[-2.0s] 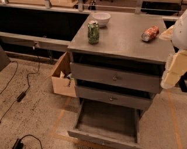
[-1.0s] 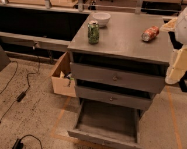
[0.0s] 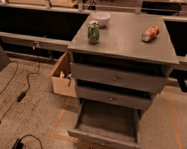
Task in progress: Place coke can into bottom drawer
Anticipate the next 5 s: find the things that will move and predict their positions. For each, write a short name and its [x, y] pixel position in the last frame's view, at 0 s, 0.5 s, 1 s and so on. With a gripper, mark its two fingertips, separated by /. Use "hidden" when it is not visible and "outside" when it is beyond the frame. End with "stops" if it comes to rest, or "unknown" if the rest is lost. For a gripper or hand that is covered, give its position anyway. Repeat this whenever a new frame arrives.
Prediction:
robot gripper: outside outside outside outside [161, 0]/[186, 38] [158, 6]/[184, 39] [155, 12]/[182, 40] [154, 14]/[182, 39] [149, 17]/[179, 38] [145, 21]/[176, 39] [141, 24]/[172, 40]

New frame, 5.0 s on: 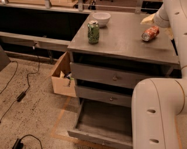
red coke can: [150, 34] [150, 34] [151, 34] [152, 35] [153, 35] [155, 36] [151, 37] [146, 37] [141, 37] [140, 40] [138, 41]
robot gripper: [141, 24]/[172, 40] [137, 27]/[166, 40] [139, 31]/[162, 42] [143, 35]/[159, 43] [145, 36]/[159, 44] [146, 37]/[159, 44] [142, 37]/[153, 45] [137, 37]/[148, 45] [134, 34]/[144, 44] [128, 29]/[151, 47] [126, 26]/[157, 48]

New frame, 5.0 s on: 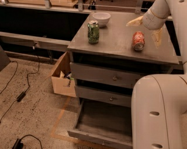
red coke can: [138, 41] [139, 41] [139, 41] [139, 41] [140, 40] [142, 40] [146, 39] [142, 37] [138, 35] [133, 33] [132, 35]
robot gripper: [126, 26]/[157, 48] [124, 28]/[157, 47] [120, 31]/[154, 46] [124, 35]/[151, 46] [129, 39]/[149, 46] [134, 39]/[149, 45] [141, 32]/[155, 42] [137, 28]/[150, 41] [133, 25]/[146, 39] [129, 21]/[142, 38] [127, 21]/[140, 43]

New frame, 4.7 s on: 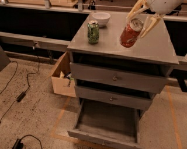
red coke can: [131, 33] [132, 37] [131, 68] [127, 94] [124, 104] [120, 107] [116, 110] [115, 107] [116, 105] [116, 106] [116, 115]
robot gripper: [127, 20]/[140, 38] [128, 21]/[140, 46] [126, 51]/[136, 79] [122, 80]/[131, 103] [119, 92]/[126, 112] [117, 96]/[120, 113] [115, 99]/[115, 115] [115, 97]/[112, 110] [116, 95]/[112, 108] [116, 96]/[112, 108] [116, 105]/[112, 116]

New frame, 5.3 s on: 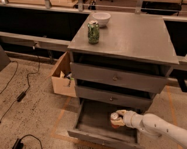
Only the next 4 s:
red coke can: [115, 120] [113, 123] [111, 123] [109, 123] [107, 124] [107, 120] [104, 116] [103, 117] [106, 116]
robot gripper: [116, 112]/[111, 122] [114, 114]/[109, 124] [111, 115]/[107, 124] [110, 116]/[106, 124] [108, 116]/[104, 125] [110, 113]/[104, 123] [115, 110]/[104, 127] [119, 111]/[110, 129] [122, 116]/[117, 124]

